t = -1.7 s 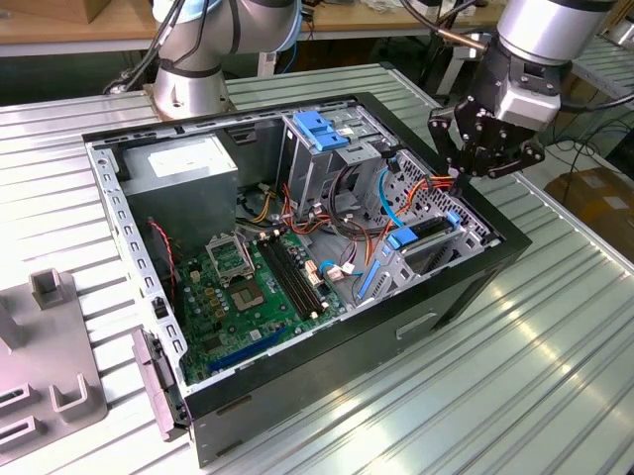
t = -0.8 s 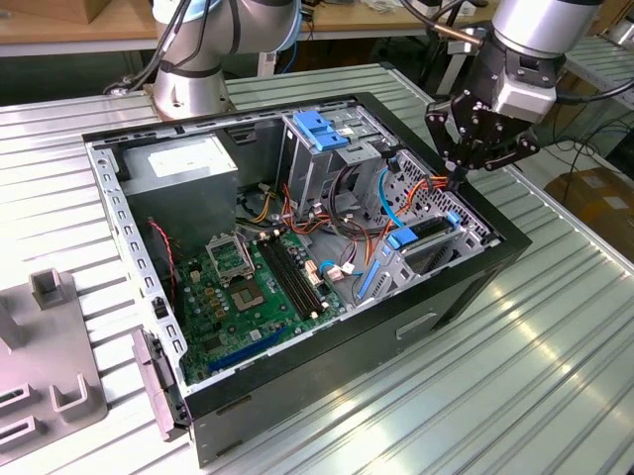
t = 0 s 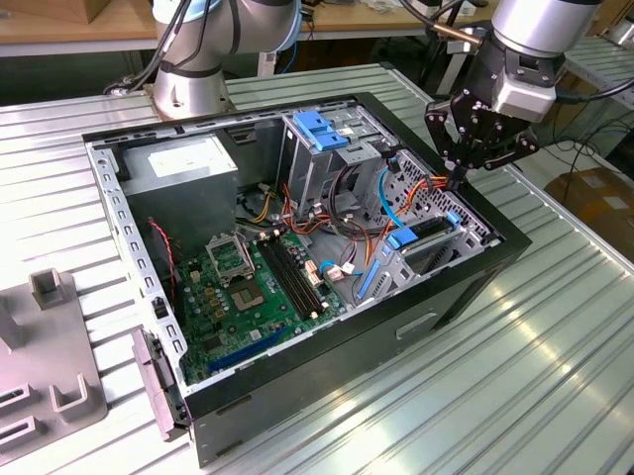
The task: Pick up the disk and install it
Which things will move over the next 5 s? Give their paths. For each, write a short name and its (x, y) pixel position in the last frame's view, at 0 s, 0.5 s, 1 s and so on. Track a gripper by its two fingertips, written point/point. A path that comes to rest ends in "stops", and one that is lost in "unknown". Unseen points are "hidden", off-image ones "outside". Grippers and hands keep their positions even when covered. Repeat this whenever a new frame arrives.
gripper: (453, 178)/(453, 178) (453, 178)/(453, 178) (453, 178)/(453, 178) (453, 177)/(453, 177) (453, 176)/(454, 176) (459, 174)/(459, 174) (463, 173)/(463, 173) (464, 172)/(464, 172) (462, 172)/(468, 173) (463, 173)/(468, 173) (457, 170)/(472, 171)

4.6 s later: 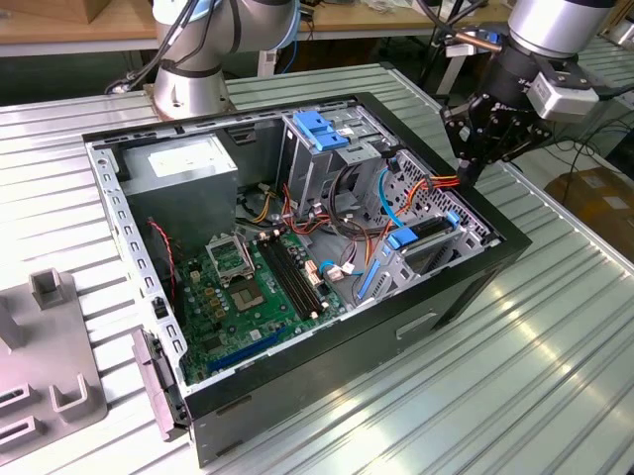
gripper: (463, 173)/(469, 173) (457, 169)/(472, 170) (458, 171)/(474, 172) (457, 172)/(472, 173) (457, 171)/(472, 172) (457, 170)/(472, 170) (462, 171)/(467, 171) (464, 171)/(469, 171) (465, 171)/(470, 171) (459, 173)/(464, 173) (450, 176)/(455, 176)

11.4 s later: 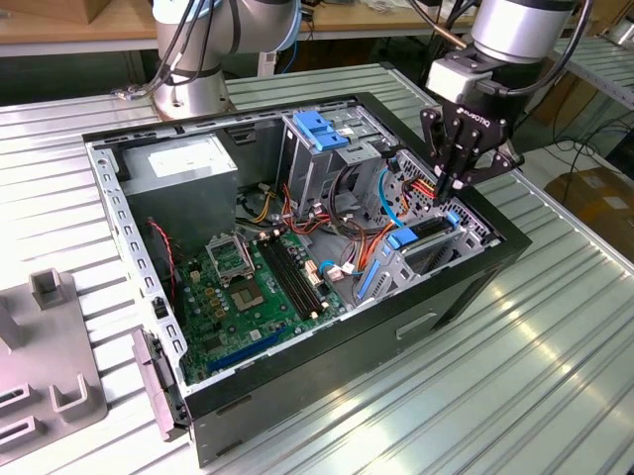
black power connector with coloured wires: (438, 198) (436, 201) (435, 204) (433, 207) (432, 209) (431, 210) (432, 211) stops
gripper: (445, 190)/(449, 193) (443, 192)/(447, 195) (440, 194)/(444, 197) (440, 198)/(444, 202) (440, 200)/(444, 203) (439, 202)/(443, 205) (441, 204)/(444, 207) stops

